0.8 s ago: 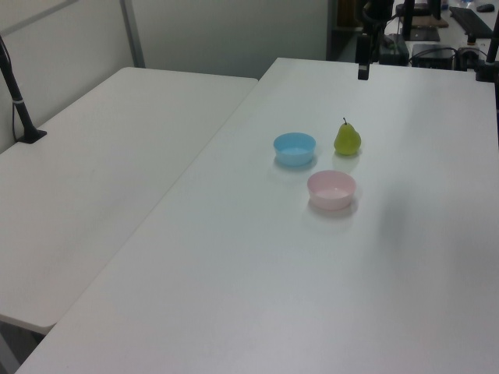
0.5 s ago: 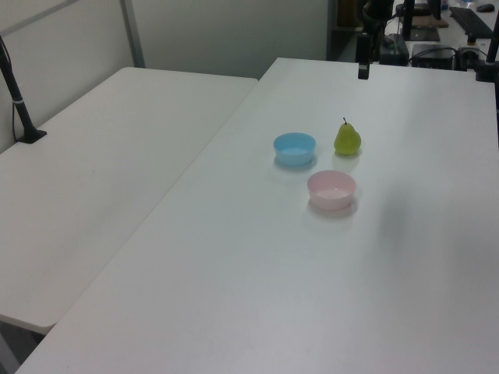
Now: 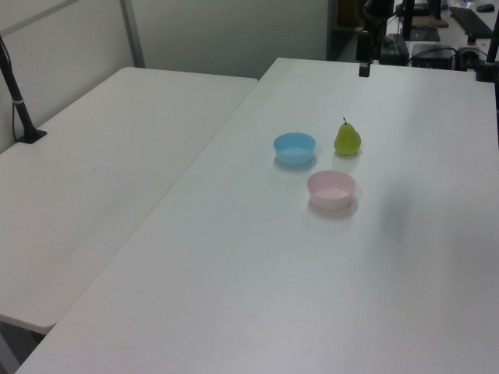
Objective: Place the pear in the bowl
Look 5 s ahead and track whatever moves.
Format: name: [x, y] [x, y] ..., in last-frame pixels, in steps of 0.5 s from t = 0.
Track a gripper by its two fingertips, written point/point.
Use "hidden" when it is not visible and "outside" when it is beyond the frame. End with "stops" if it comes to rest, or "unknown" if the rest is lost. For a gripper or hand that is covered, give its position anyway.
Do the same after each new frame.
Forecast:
green pear: [347, 140] [347, 140] [347, 140] [347, 140] [347, 140] [347, 140] [348, 135] [351, 122] [349, 116] [339, 136] [336, 156]
black robot gripper: [363, 76]/[366, 66] [365, 73]/[368, 63] [355, 90]/[358, 80] [347, 109]/[350, 98] [345, 128]/[349, 117] [343, 146]/[347, 134] [344, 141]/[348, 130] [348, 130]/[351, 119] [346, 124]/[349, 114] [335, 145]/[338, 134] [331, 165]/[335, 153]

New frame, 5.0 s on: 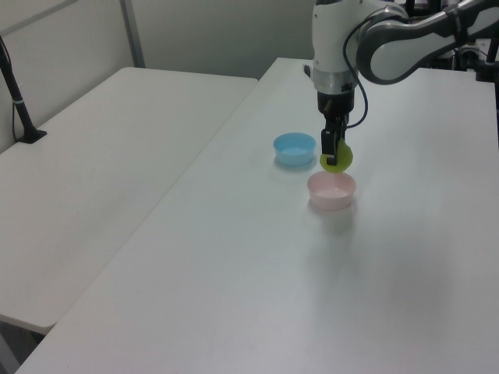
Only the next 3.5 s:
green pear: [336, 155] [331, 168] [327, 177] [326, 184] stops
black robot gripper: [331, 164]/[335, 152] [325, 178]/[330, 165] [322, 186]/[326, 174] [320, 194]/[325, 181] [319, 193]/[325, 178] [325, 161]/[331, 145] [348, 108]/[353, 95] [358, 80]/[362, 69]

